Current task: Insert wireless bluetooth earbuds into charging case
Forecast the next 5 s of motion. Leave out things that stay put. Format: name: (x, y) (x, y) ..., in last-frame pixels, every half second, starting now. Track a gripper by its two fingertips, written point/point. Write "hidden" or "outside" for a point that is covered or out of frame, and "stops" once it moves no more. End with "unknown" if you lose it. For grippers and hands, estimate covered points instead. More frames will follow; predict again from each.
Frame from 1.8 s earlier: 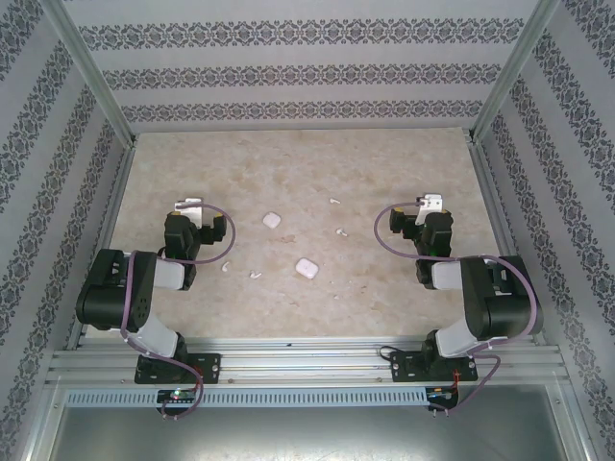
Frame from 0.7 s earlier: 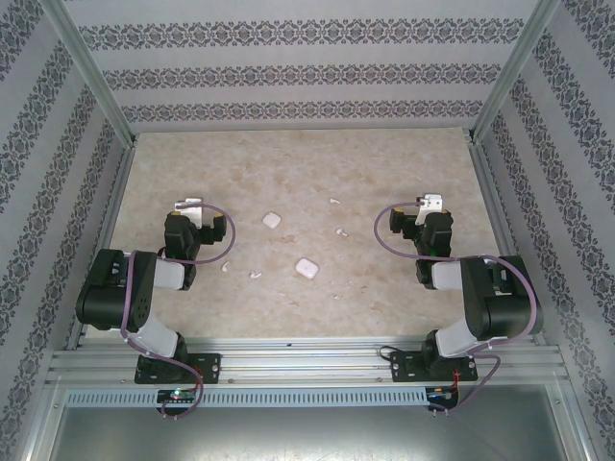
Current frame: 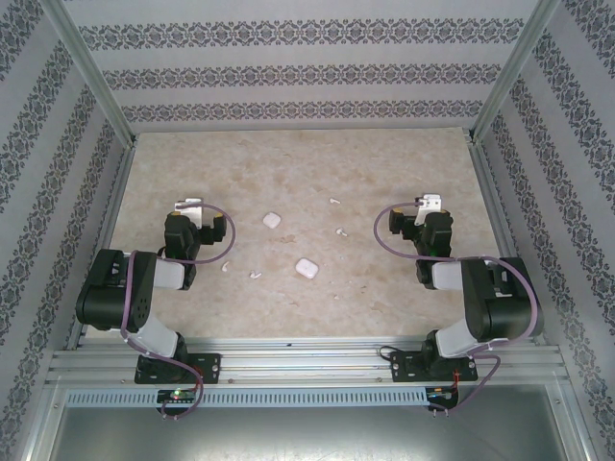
white rounded earbud charging case: (307, 268) (307, 268) (307, 268) (307, 268) (306, 268) (304, 269) (303, 270) (303, 270) (304, 270) (307, 253) (307, 223)
robot's left gripper: (186, 211)/(219, 212) (166, 198)/(201, 192) (192, 221)/(223, 212) (224, 241)/(253, 236) (243, 248)/(271, 246) (243, 263)/(271, 262) (230, 264)/(261, 262) (223, 258)/(256, 258) (227, 253)/(260, 254) (244, 241)/(270, 248) (287, 228)/(307, 243)
robot's right gripper: (398, 207)/(431, 207) (375, 197)/(410, 193) (303, 259)/(330, 240) (290, 265)/(315, 245) (288, 279)/(316, 271) (281, 279)/(308, 277) (280, 261)/(308, 252) (285, 271)/(309, 263) (293, 274)/(307, 269) (297, 251)/(310, 253) (298, 215)/(309, 221)

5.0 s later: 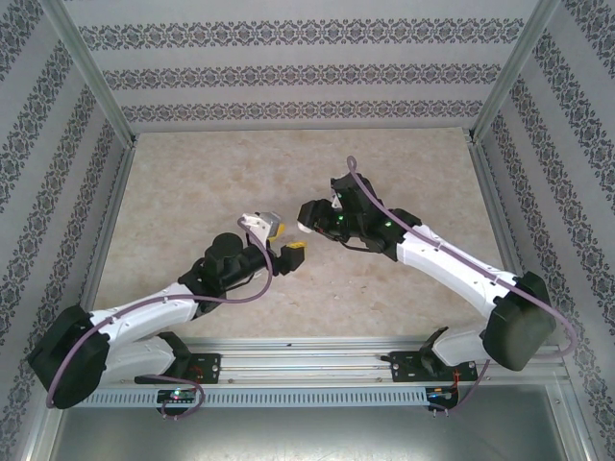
white rounded earbud charging case: (307, 223) (304, 219) (304, 217) (300, 209) (300, 216) (302, 226) (304, 228) (302, 226) (293, 217) (288, 211) (288, 209)
robot's left gripper: (287, 227)/(307, 243) (301, 214)/(314, 224) (308, 214)/(312, 218) (303, 212)/(307, 217) (298, 215)/(299, 220) (302, 228)/(302, 232) (304, 227)/(303, 231) (291, 205)/(293, 219) (283, 209)/(286, 216) stops
robot's right gripper: (298, 215)/(309, 221) (300, 209)/(309, 217) (298, 209)/(307, 217) (315, 194)/(331, 199) (313, 215)/(326, 207) (307, 224)/(315, 216) (304, 226)/(308, 221) (302, 223)/(305, 221) (295, 208)/(298, 206) (290, 210)/(293, 208) (290, 206)/(293, 205)

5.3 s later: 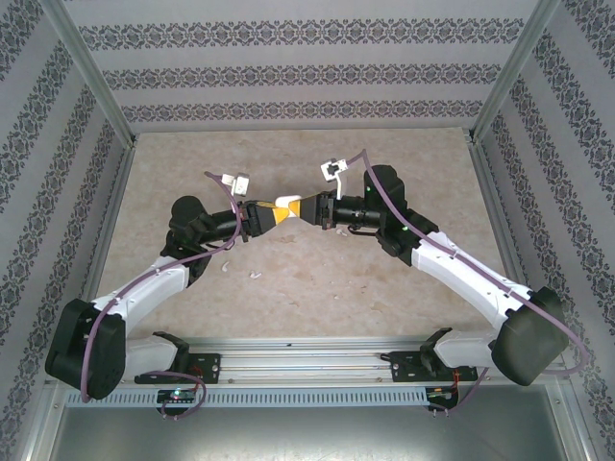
white rounded earbud charging case: (288, 206) (283, 212) (280, 216) (280, 218) (276, 221) (271, 228) (271, 235) (276, 238) stops
robot's left gripper: (288, 210)/(288, 211) (280, 215)/(281, 218) (278, 221)/(279, 224) (277, 224)/(279, 227) (276, 225)/(277, 228) (262, 234)/(264, 236) (269, 240)/(271, 243) (274, 242)/(276, 244) stops
robot's right gripper: (290, 205)/(293, 204) (284, 210)/(291, 207) (283, 209)/(293, 206) (293, 208)/(306, 209) (319, 207)/(338, 207) (297, 238)/(313, 236) (318, 213)/(335, 209) (325, 228)/(343, 223) (326, 232)/(343, 230) (324, 233)/(341, 232) (327, 228)/(344, 227)

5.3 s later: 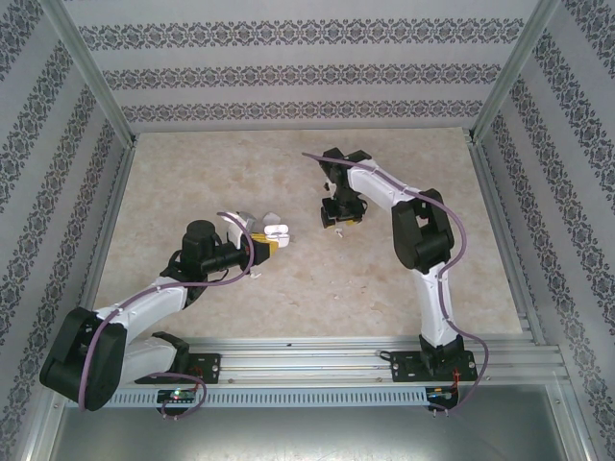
white rounded earbud charging case: (277, 236) (277, 238) (279, 238) (289, 242) (295, 232) (293, 228) (291, 228) stops
white wireless earbud: (339, 232) (339, 232) (340, 232) (330, 230) hidden hidden hidden hidden (294, 227) stops
robot's left gripper: (274, 241)/(276, 243) (275, 242)/(277, 244) (277, 242)/(279, 244) (286, 247)/(288, 249) (292, 238)/(294, 240) (292, 233)/(293, 236) (289, 233)/(291, 237) stops
robot's right gripper: (329, 224)/(345, 222) (332, 231)/(343, 229) (335, 231)/(340, 230) (324, 226)/(328, 226) (319, 216)/(323, 216) (308, 212)/(312, 211) (297, 212)/(300, 211) (291, 221)/(294, 219) stops

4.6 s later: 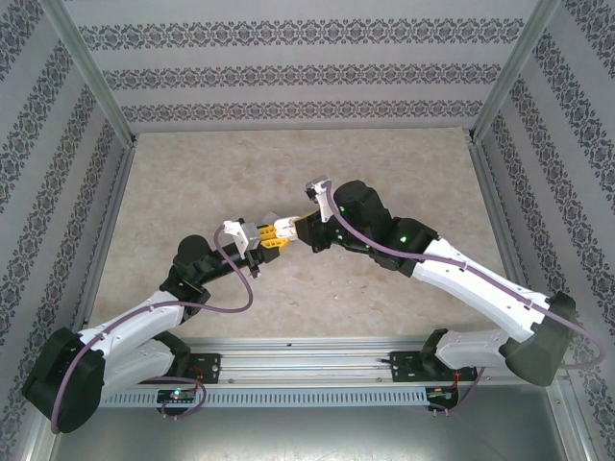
white rounded earbud charging case: (288, 229) (288, 230) (289, 230) (290, 233) (293, 238) (294, 240) (295, 240) (297, 238) (298, 237) (298, 234) (298, 230)
white wireless earbud: (294, 228) (295, 229) (296, 229) (295, 230) (299, 235) (301, 237) (301, 237) (303, 236) (305, 234) (306, 230) (305, 227)
robot's left gripper: (285, 233)/(287, 237) (286, 234)/(288, 239) (286, 235)/(288, 239) (287, 238)/(289, 242) (289, 242)/(291, 246) (292, 246)/(293, 250) (293, 245)/(294, 249) (294, 243)/(295, 247) (295, 241)/(296, 245) (296, 239)/(297, 242) (296, 235)/(297, 239)
robot's right gripper: (293, 223)/(296, 221) (295, 224)/(298, 222) (296, 226)/(299, 224) (291, 230)/(295, 227) (294, 234)/(297, 232) (297, 237)/(299, 235) (298, 240)/(301, 236) (298, 240)/(302, 235) (301, 241)/(305, 234) (301, 238)/(309, 229) (307, 231)/(319, 223)

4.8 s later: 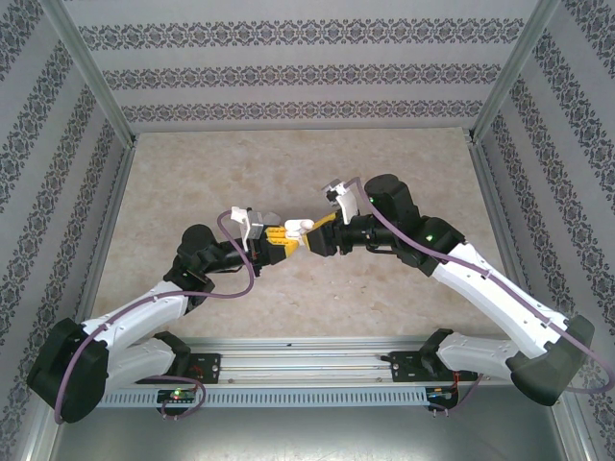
white rounded earbud charging case: (299, 232) (297, 226) (296, 227) (296, 228) (296, 228) (296, 226) (295, 225) (293, 225) (263, 222) (214, 218) (196, 223)
white wireless earbud: (307, 227) (304, 227) (302, 227) (302, 228) (302, 228) (302, 226) (302, 226) (300, 226) (268, 222) (218, 216) (200, 221)
robot's left gripper: (296, 237)/(297, 241) (293, 231)/(295, 234) (294, 231)/(295, 235) (293, 232)/(295, 236) (293, 233)/(295, 236) (295, 231)/(296, 235) (292, 231)/(294, 235) (292, 230)/(294, 234) (267, 222)/(270, 224) (212, 223)/(216, 224) (195, 232)/(199, 232)
robot's right gripper: (302, 235)/(312, 226) (313, 223)/(327, 217) (297, 223)/(314, 217) (299, 228)/(313, 222) (302, 228)/(316, 222) (302, 223)/(318, 218) (302, 229)/(318, 230) (298, 223)/(313, 227) (300, 223)/(316, 228) (256, 261)/(271, 259) (240, 271)/(252, 264)

